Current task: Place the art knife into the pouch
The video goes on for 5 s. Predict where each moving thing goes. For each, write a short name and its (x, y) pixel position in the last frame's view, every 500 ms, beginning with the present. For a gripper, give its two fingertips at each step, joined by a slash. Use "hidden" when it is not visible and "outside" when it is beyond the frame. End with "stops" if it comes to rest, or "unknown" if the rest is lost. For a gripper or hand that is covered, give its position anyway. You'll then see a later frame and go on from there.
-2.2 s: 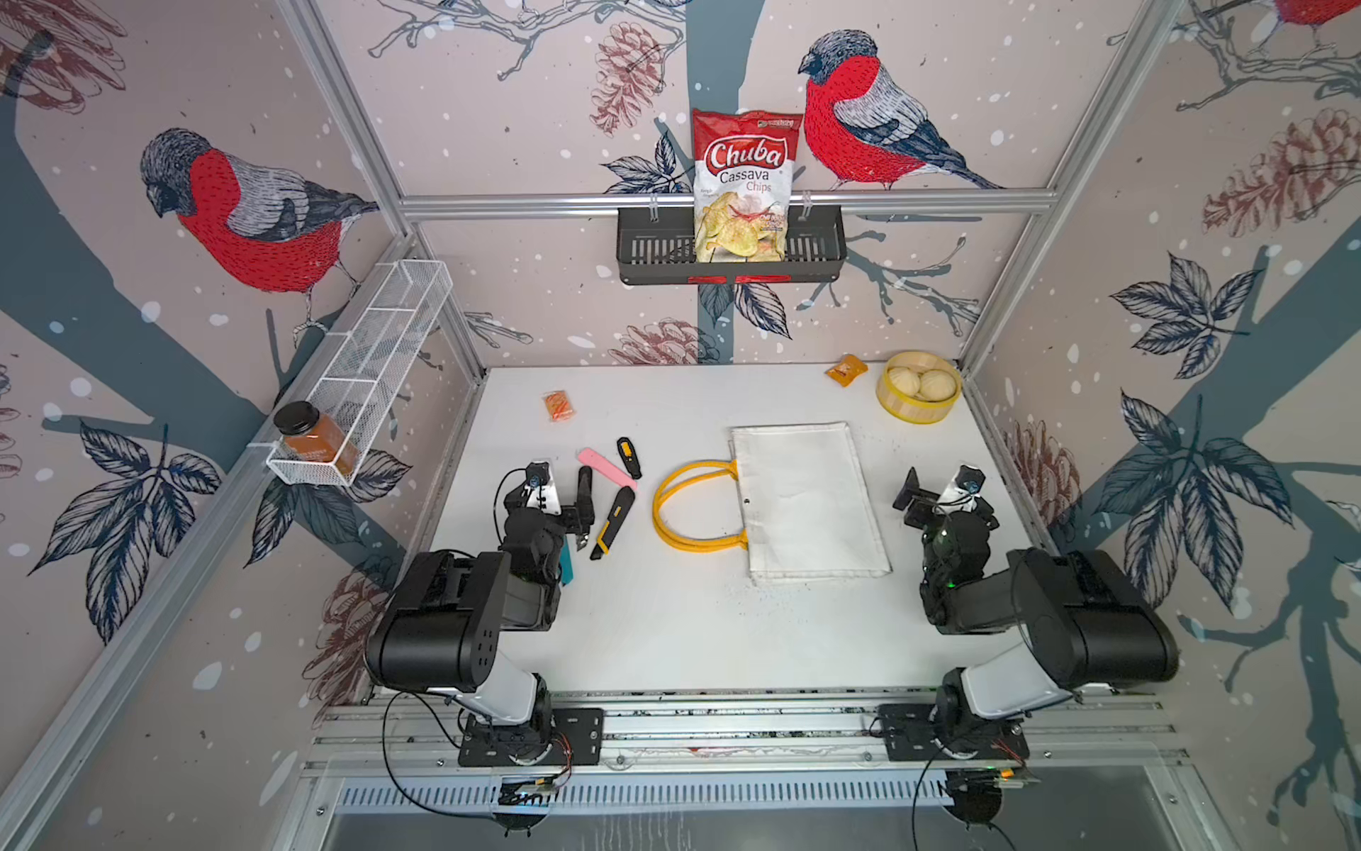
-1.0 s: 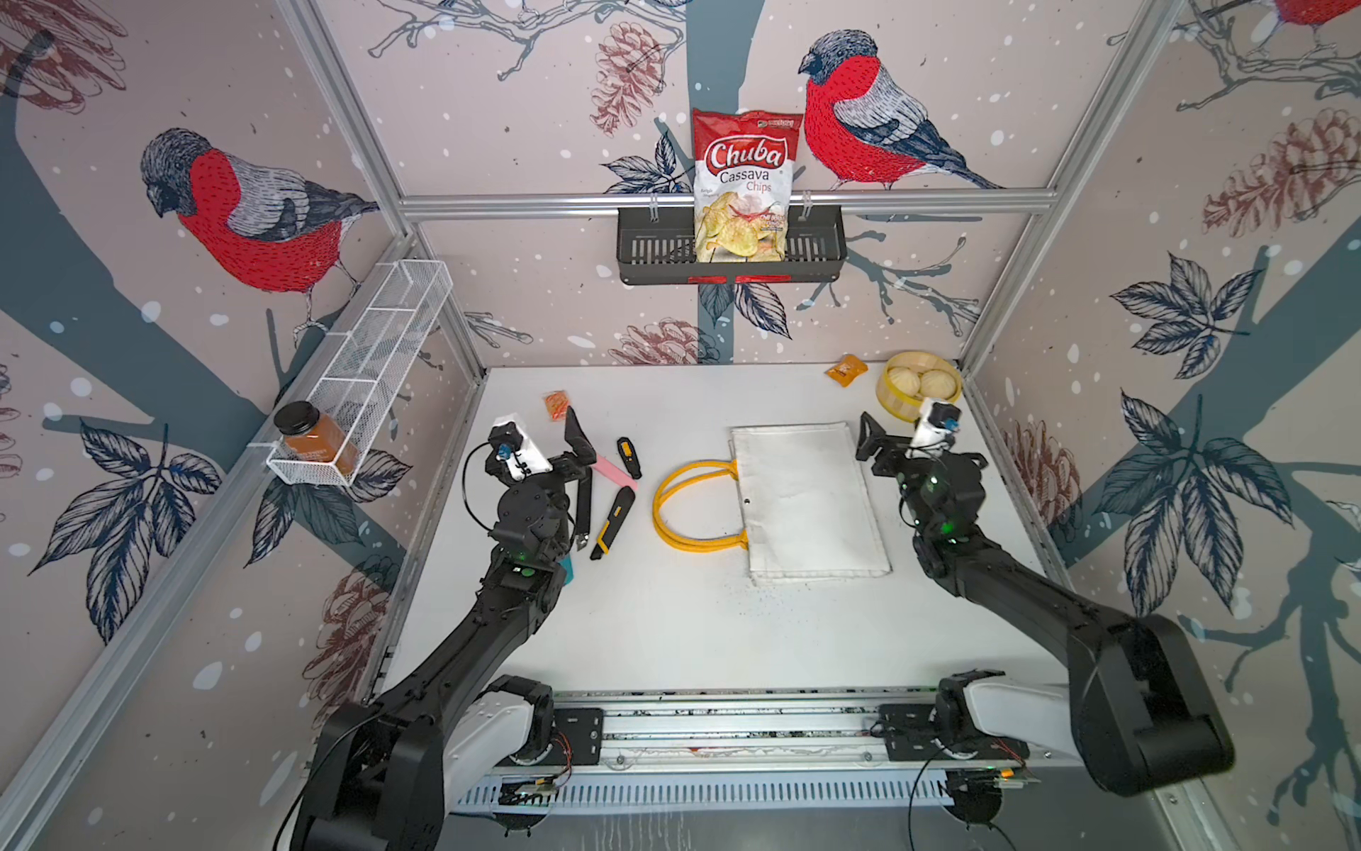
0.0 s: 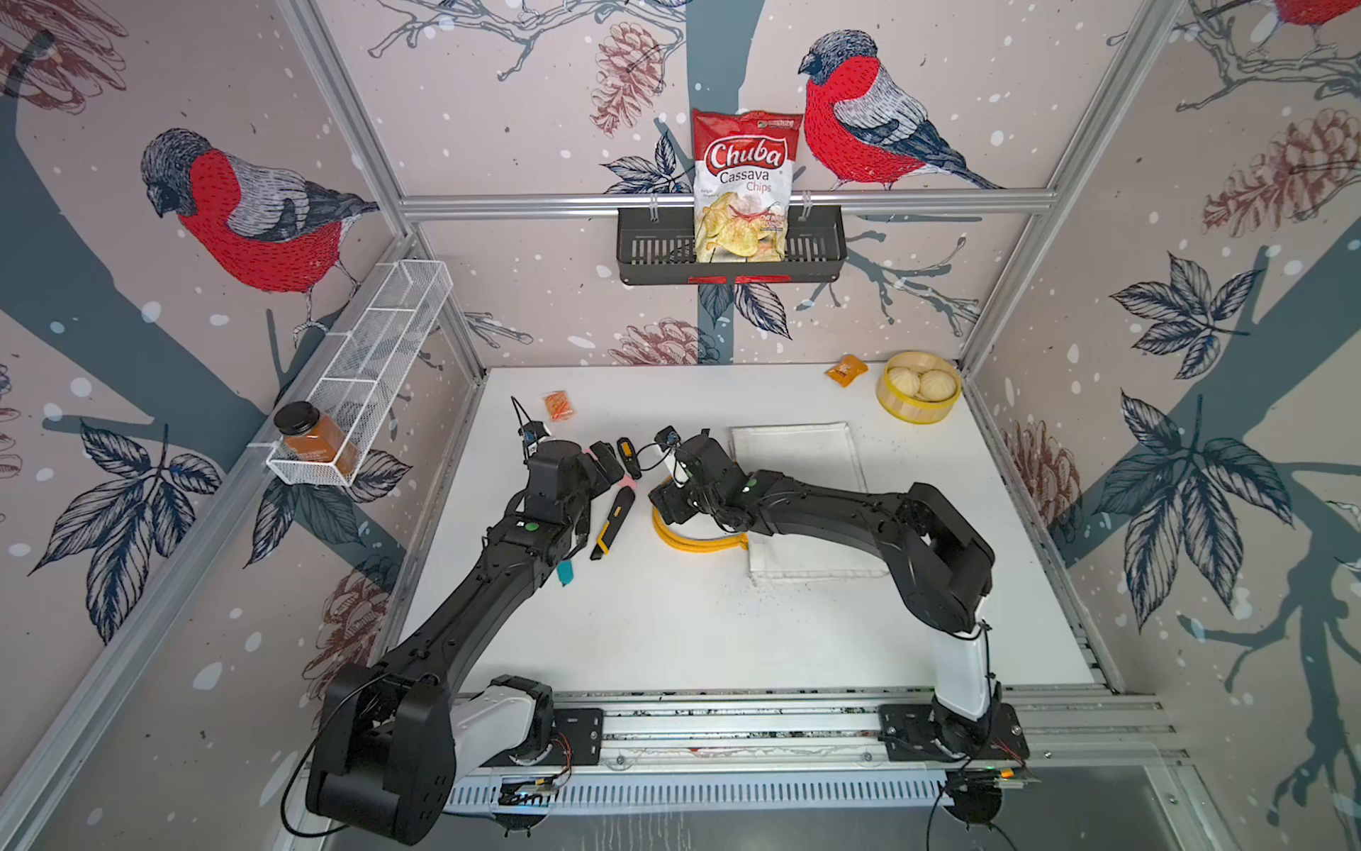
white pouch with yellow handles: (800, 500) (800, 500) (800, 500) (800, 500) (794, 500) (799, 494) (808, 485) (810, 480) (810, 479) (810, 479) (801, 469)
robot's left gripper: (565, 474)/(608, 447) (565, 480)/(607, 454) (565, 480)/(609, 455) (572, 483)/(615, 458) (608, 495)/(648, 474) (642, 498)/(678, 475) (693, 452)/(730, 432) (731, 458)/(766, 444) (739, 458)/(775, 446) (750, 461)/(779, 453) (784, 457)/(787, 457)
robot's right gripper: (649, 498)/(680, 477) (652, 524)/(674, 510) (653, 528)/(669, 519) (659, 525)/(661, 523) (675, 473)/(677, 472) (726, 414)/(729, 413) (751, 388)/(754, 387) (772, 369)/(775, 368) (766, 369)/(769, 368) (764, 370)/(766, 369) (754, 369)/(757, 368)

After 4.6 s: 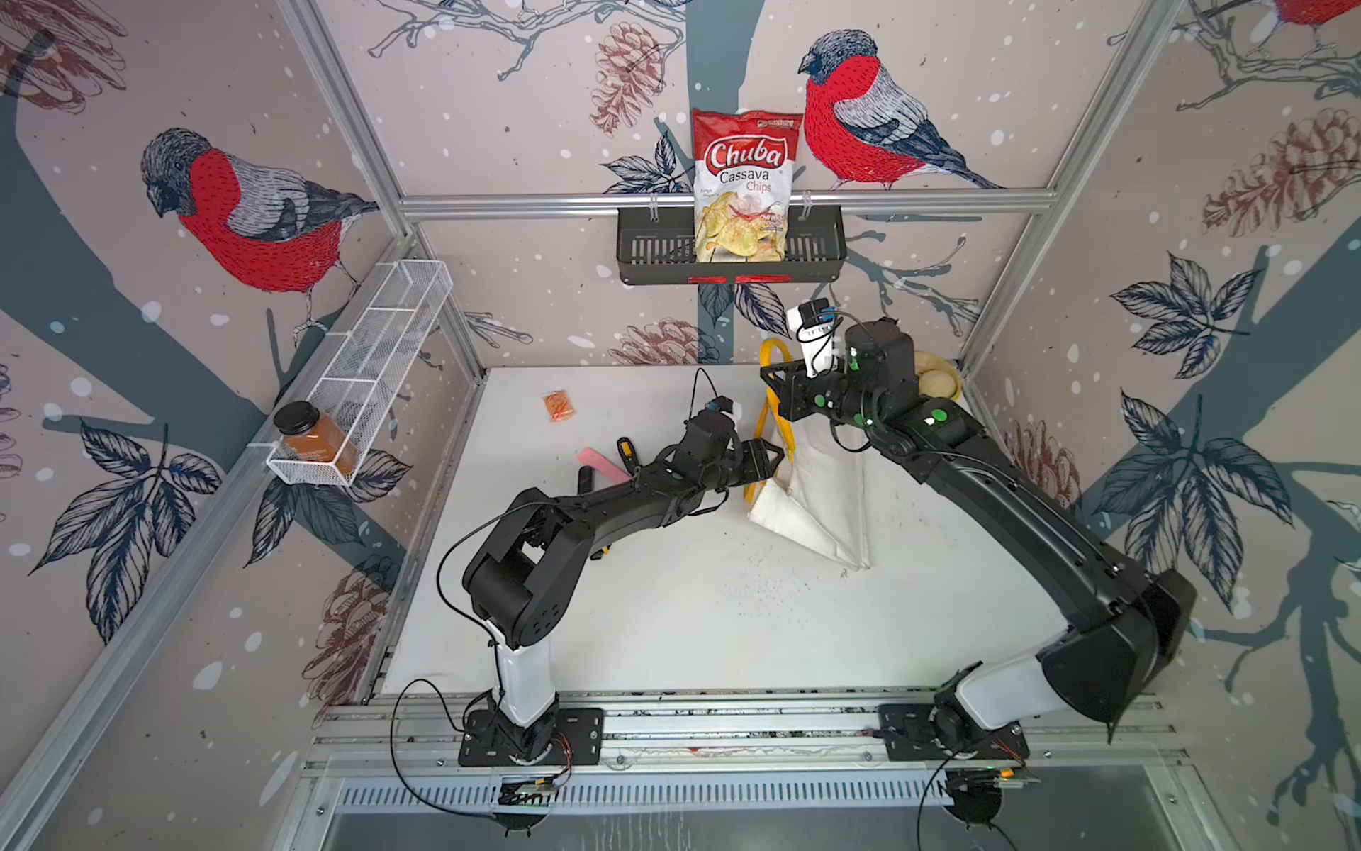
white pouch with yellow handles: (810, 479) (799, 467) (787, 454) (780, 445) (789, 449) (784, 454) (768, 462) (752, 472) (736, 483) (726, 478) (714, 463)
robot's left gripper: (759, 460)/(783, 454) (784, 457)/(786, 456) (719, 452)/(721, 452) (744, 439)/(747, 439) (758, 441)/(760, 442) (757, 443)/(759, 443) (729, 441)/(732, 442) (729, 438)/(731, 438) (707, 424)/(710, 423) (659, 400)/(661, 399) (637, 376)/(640, 375)
robot's right gripper: (762, 372)/(765, 371) (765, 365)/(768, 364) (945, 357)/(949, 358) (898, 364)/(937, 372) (826, 361)/(864, 362) (762, 396)/(791, 397) (753, 436)/(781, 437) (716, 468)/(748, 458) (709, 491)/(739, 479) (751, 498)/(783, 488) (747, 493)/(779, 482)

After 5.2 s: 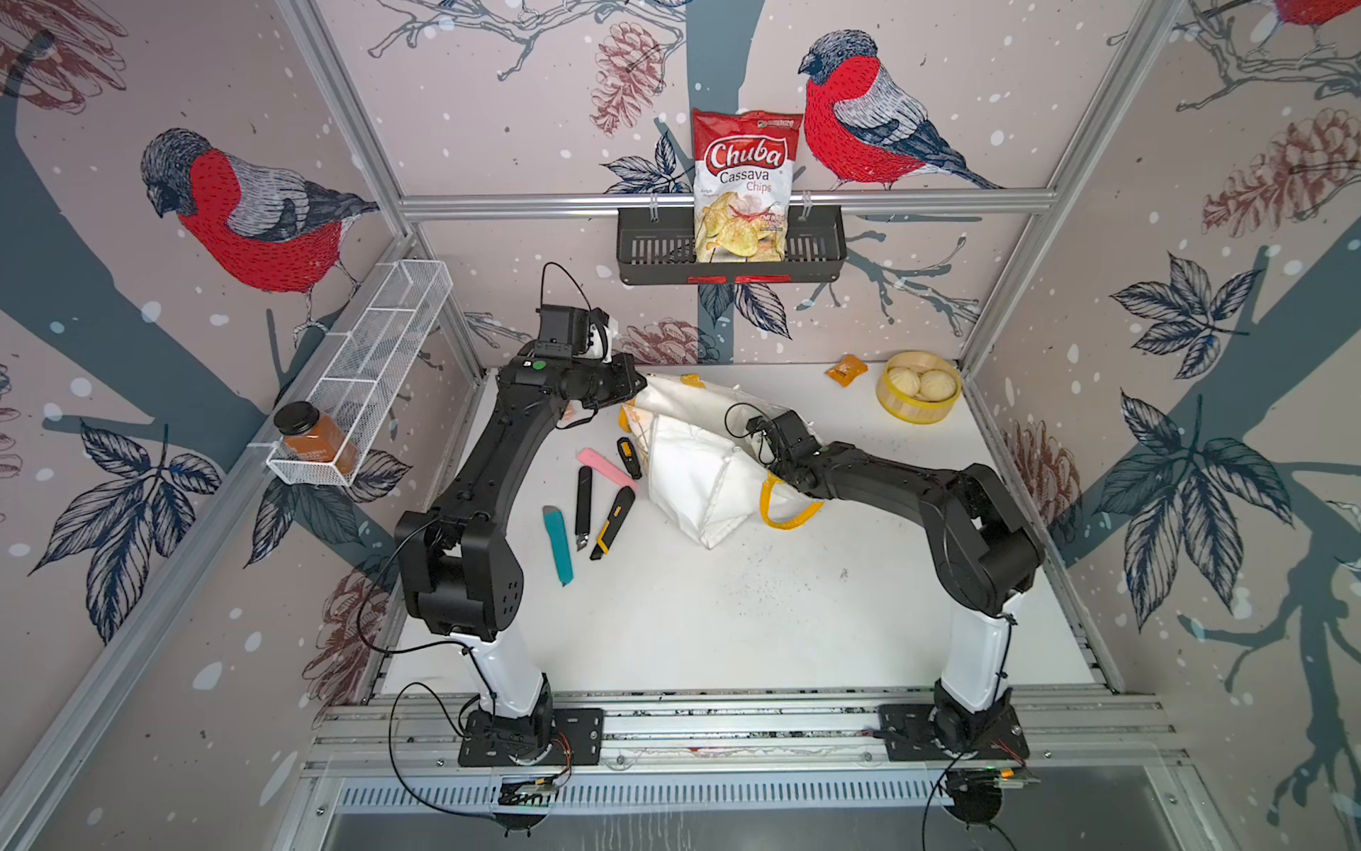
white pouch with yellow handles: (708, 457) (733, 453) (759, 448) (776, 443) (771, 440) (766, 438) (767, 446) stops
robot's left gripper: (639, 380)/(641, 379) (714, 418)/(716, 418) (731, 419)/(733, 418) (729, 427)/(731, 427) (727, 425)/(729, 424) (690, 418)/(692, 417) (698, 451)/(702, 450) (713, 414)/(738, 409) (621, 431)/(669, 422) (605, 496)/(653, 489) (599, 521)/(636, 515)
robot's right gripper: (745, 494)/(777, 483) (763, 493)/(799, 481) (740, 418)/(783, 407) (833, 400)/(880, 406) (828, 432)/(839, 434) (854, 419)/(856, 420) (849, 433)/(850, 433) (836, 428)/(837, 428) (833, 427)/(834, 427) stops

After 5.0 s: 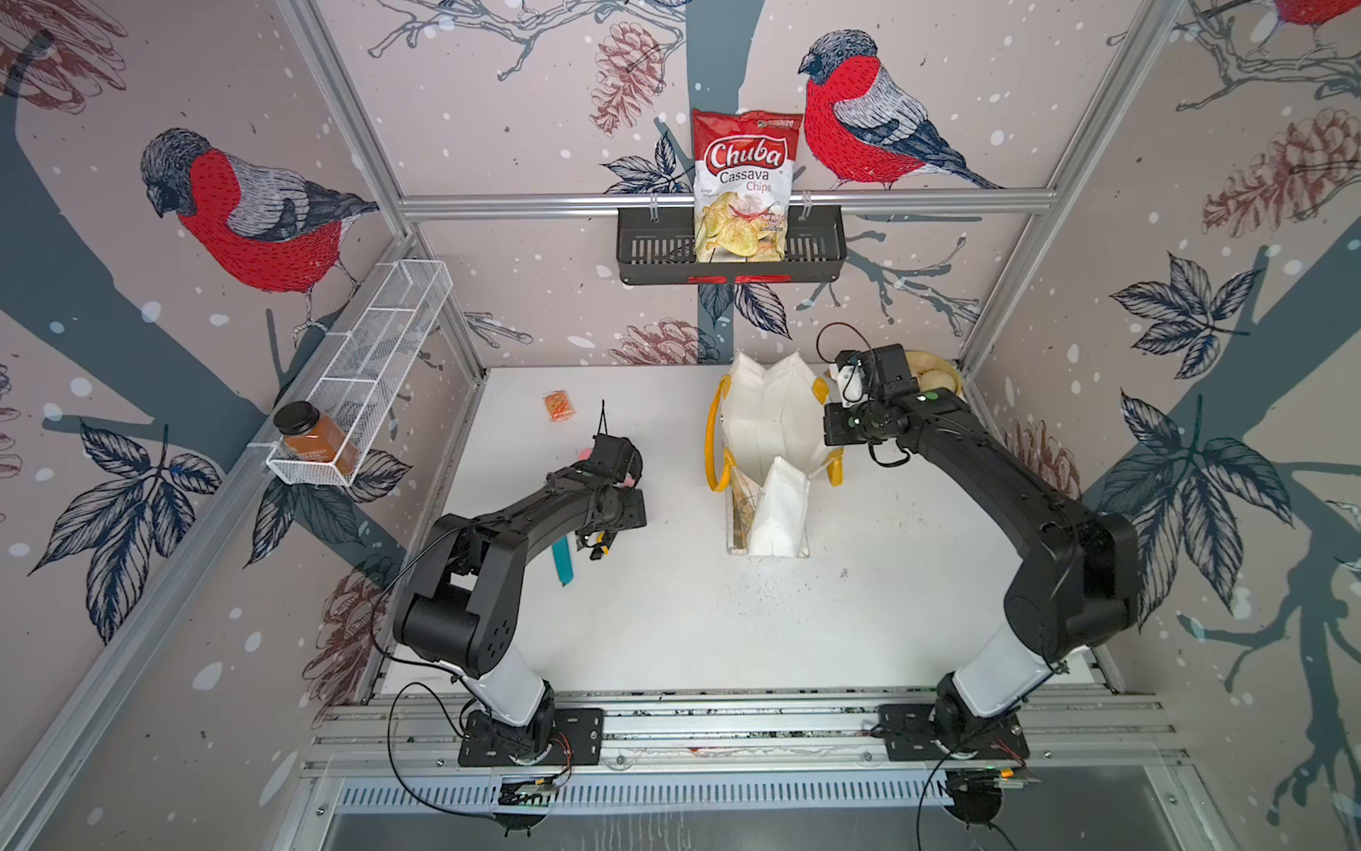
black and yellow utility knife: (612, 523) (619, 525) (625, 523) (656, 450) (727, 373) (767, 371) (791, 406) (797, 423) (785, 457) hidden hidden
robot's left gripper: (599, 521)/(636, 515) (614, 526)/(633, 523) (617, 524)/(632, 523) (647, 441)/(662, 440) (716, 339)/(732, 338) (775, 370)/(789, 371) (789, 404)/(803, 405) (794, 424)/(807, 427) (775, 466)/(788, 470) (747, 481)/(759, 486) (724, 481)/(736, 486)
robot's right gripper: (824, 427)/(826, 427) (823, 427)/(825, 427) (824, 428)/(825, 428) (823, 428)/(825, 428) (813, 424)/(814, 424) (813, 424)/(815, 424) (819, 425)/(821, 425) (817, 428)/(819, 428) (830, 423)/(831, 423) (853, 421)/(855, 421) (853, 429)/(855, 429)

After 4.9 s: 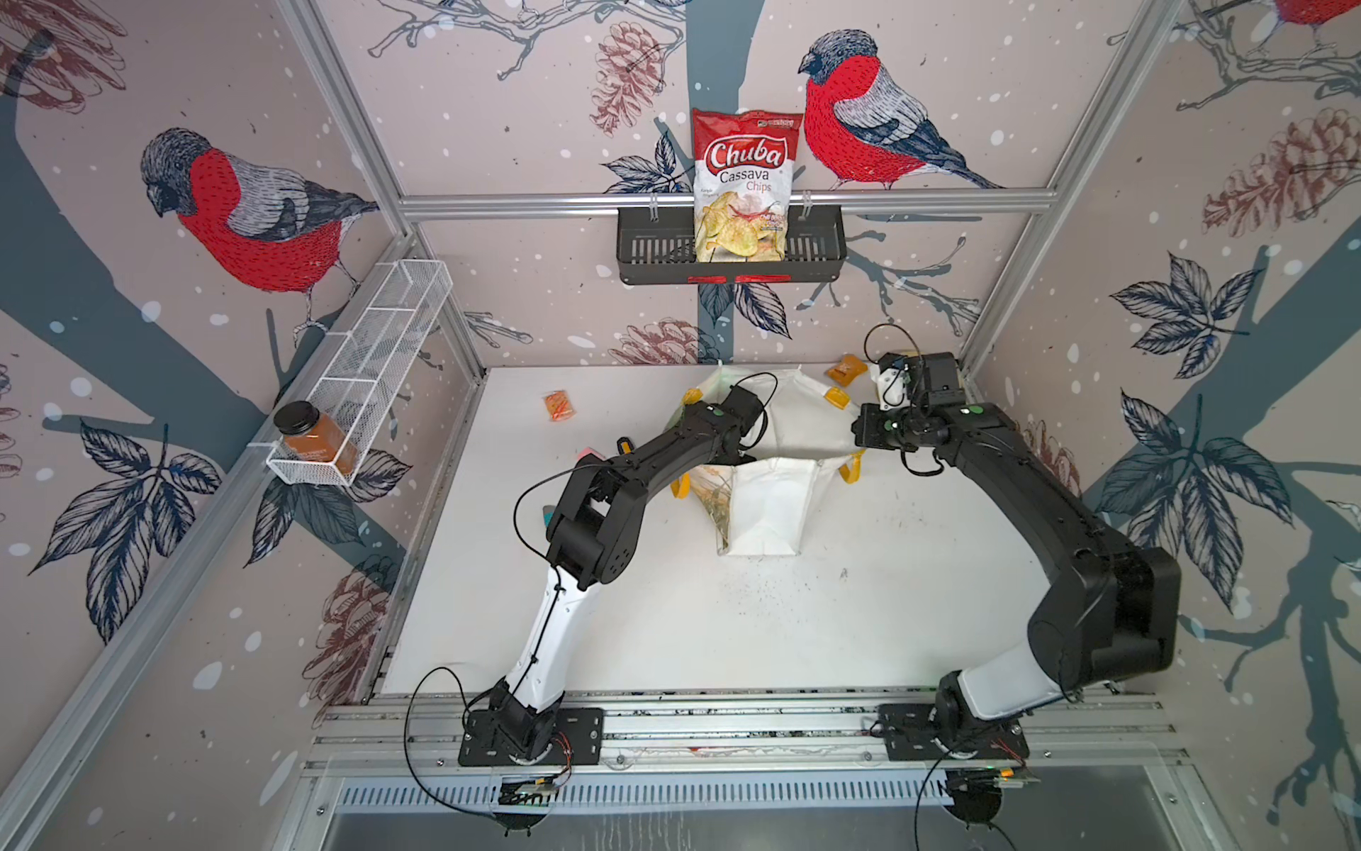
slim black art knife: hidden hidden hidden hidden (583, 506) (583, 506) (583, 506) (583, 506) (584, 508) (591, 504) (610, 466)
robot's left gripper: (724, 483)/(736, 487) (722, 483)/(735, 488) (723, 480)/(738, 486) (739, 453)/(769, 464) (728, 373)/(764, 381) (584, 411)/(620, 406) (571, 487)/(602, 480) (577, 503)/(605, 496) (577, 509)/(599, 504) (584, 502)/(597, 499) (602, 466)/(615, 464)
robot's right gripper: (854, 428)/(856, 428) (851, 435)/(853, 435) (835, 438)/(837, 438) stops

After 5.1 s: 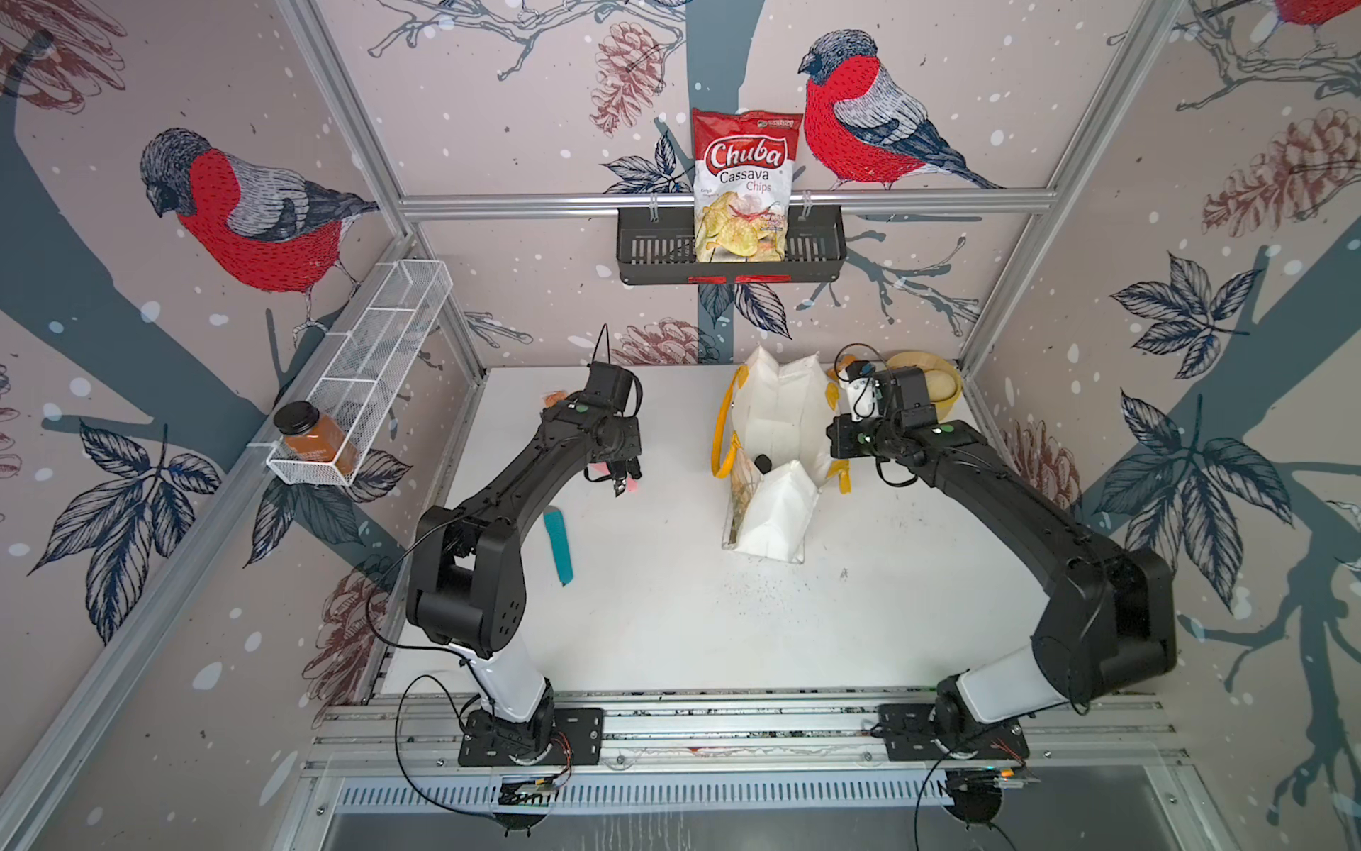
slim black art knife: (617, 453) (727, 353) (783, 374) (788, 403) (794, 422) (794, 443) hidden hidden hidden hidden hidden
robot's left gripper: (612, 445)/(625, 443) (718, 348)/(733, 349) (778, 369)/(794, 372) (784, 402)/(798, 405) (794, 413)/(807, 417) (783, 448)/(795, 452) (776, 471)/(788, 475) (756, 484)/(768, 488) (736, 484)/(748, 487) stops

